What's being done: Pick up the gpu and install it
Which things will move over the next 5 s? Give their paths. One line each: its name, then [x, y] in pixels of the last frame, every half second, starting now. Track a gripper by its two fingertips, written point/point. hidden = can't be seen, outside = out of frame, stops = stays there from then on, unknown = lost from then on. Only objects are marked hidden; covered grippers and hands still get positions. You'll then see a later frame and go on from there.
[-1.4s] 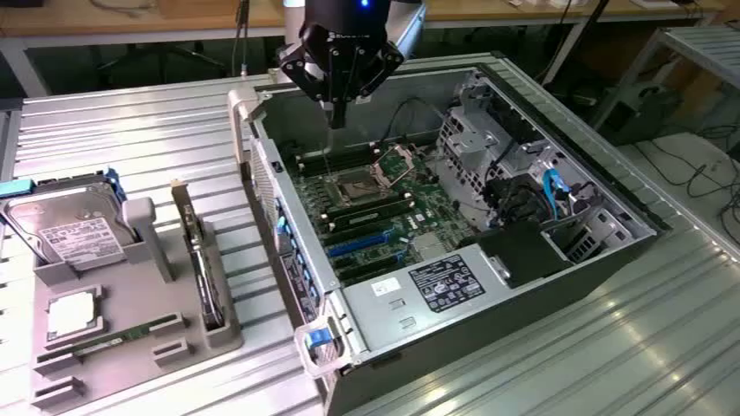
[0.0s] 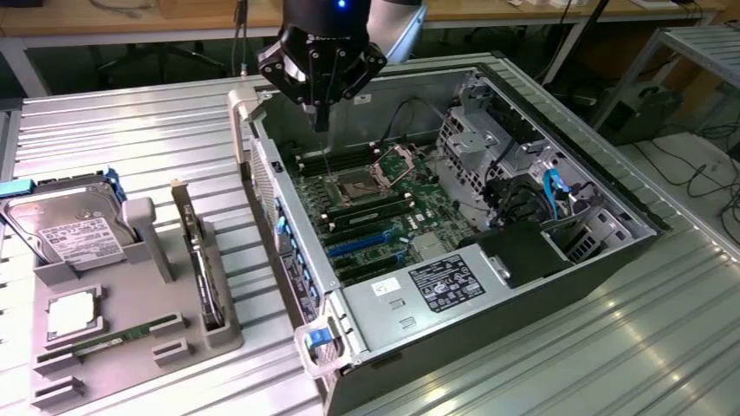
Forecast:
gripper: [320, 128]/[319, 128] [316, 129]/[316, 129] [313, 130]/[313, 130] [311, 130]/[310, 130] [309, 131]/[308, 131] [306, 131]/[306, 131] [304, 132]/[304, 132] [302, 132]/[302, 132] [300, 133]/[300, 133] stops

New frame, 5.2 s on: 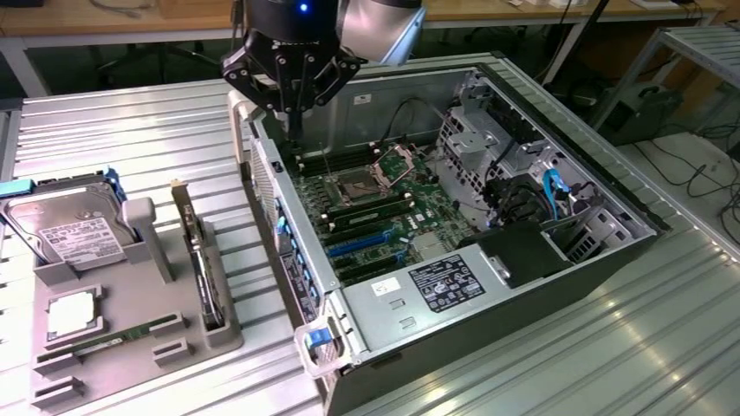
gripper: [294, 135]/[293, 135] [293, 136]/[292, 136] [291, 138]/[290, 138] [288, 140]/[288, 140] [286, 142]/[286, 142] [285, 143]/[284, 143] [284, 144]/[283, 144] [282, 146]/[281, 146] [280, 148]/[280, 148] stops

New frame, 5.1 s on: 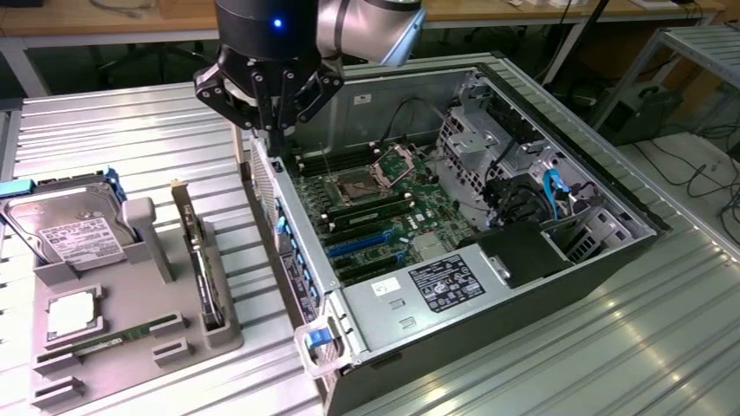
gripper: [277, 152]/[276, 152] [275, 154]/[274, 154] [272, 157]/[272, 157] [267, 160]/[267, 160] [262, 163]/[261, 163] [255, 166]/[254, 166] [244, 169]/[243, 169] [238, 166]/[238, 166] [230, 164]/[229, 164] [213, 167]/[213, 167] [198, 168]/[197, 169]

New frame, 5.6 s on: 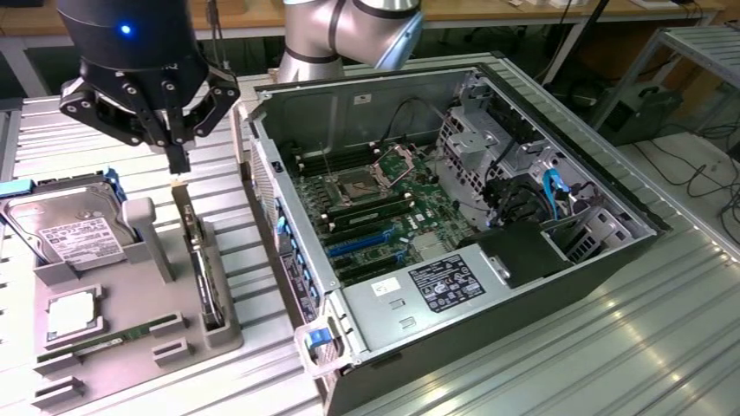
gripper: [180, 168]/[180, 168] [170, 170]/[169, 170] [163, 171]/[162, 171] [163, 171]/[162, 172] [162, 172]/[162, 172] [165, 171]/[158, 172] [179, 169]/[143, 174] [187, 171]/[137, 181] [189, 176]/[139, 186] [190, 181]/[141, 191] [191, 184]/[142, 194]

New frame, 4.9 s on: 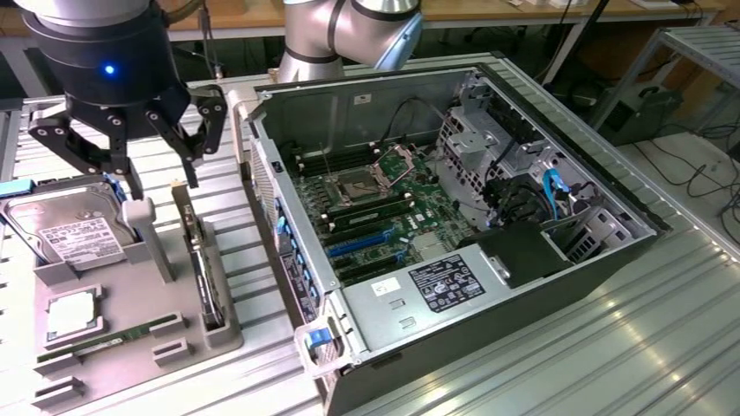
gripper: [191, 183]/[142, 193] [192, 187]/[143, 197] [193, 191]/[145, 201] [194, 195]/[147, 205] [195, 199]/[149, 209] [196, 203]/[151, 213] [198, 209]/[153, 219] [201, 222]/[157, 232] [204, 233]/[161, 244] [206, 238]/[163, 248] [208, 245]/[165, 256]

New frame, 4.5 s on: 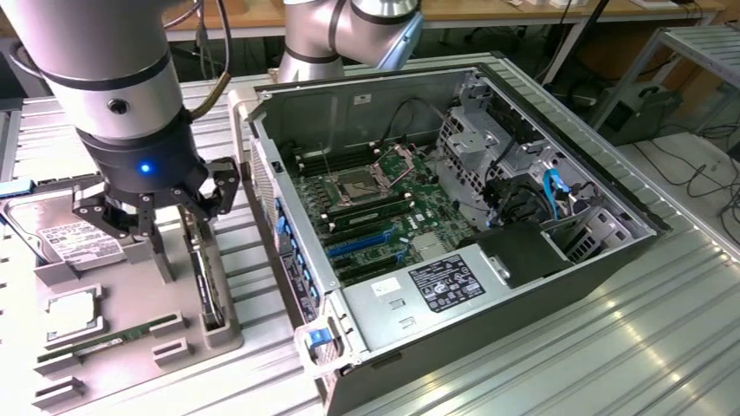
gripper: [206, 238]/[163, 248] [208, 245]/[165, 256] [209, 251]/[168, 262] [211, 256]/[170, 267] [214, 259]/[174, 271] [216, 265]/[177, 277] [219, 269]/[180, 281] [219, 270]/[181, 281] [220, 273]/[182, 283] [220, 275]/[183, 284] [216, 276]/[191, 283]

